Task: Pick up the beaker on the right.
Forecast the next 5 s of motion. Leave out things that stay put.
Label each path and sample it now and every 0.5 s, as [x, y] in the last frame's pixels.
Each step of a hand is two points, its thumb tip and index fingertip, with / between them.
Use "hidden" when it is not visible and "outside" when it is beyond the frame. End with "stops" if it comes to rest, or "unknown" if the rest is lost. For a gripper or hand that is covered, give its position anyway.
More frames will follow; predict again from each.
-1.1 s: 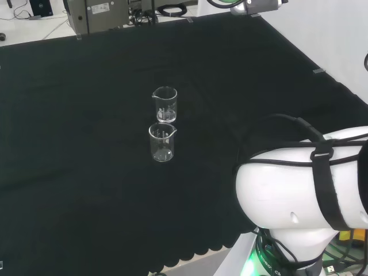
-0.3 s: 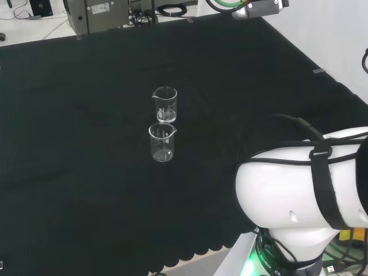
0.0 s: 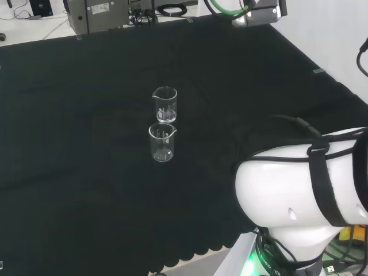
white and black robot hand: outside [189, 17]/[195, 0] [185, 30]/[191, 11] [179, 52]/[183, 30] [172, 73]/[175, 48] [176, 83]/[177, 58] [177, 92]/[175, 68] [174, 101]/[170, 75] [170, 104]/[166, 77] [167, 108]/[163, 79] [164, 108]/[160, 79]

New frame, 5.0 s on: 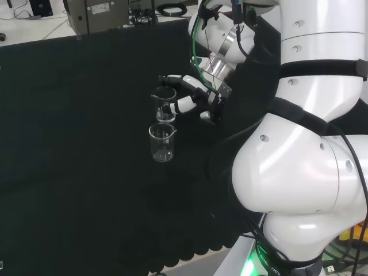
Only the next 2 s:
white and black robot hand: [164, 108]/[160, 79] [163, 109]/[158, 83] [160, 111]/[157, 84] [159, 111]/[156, 86] [157, 111]/[157, 92]

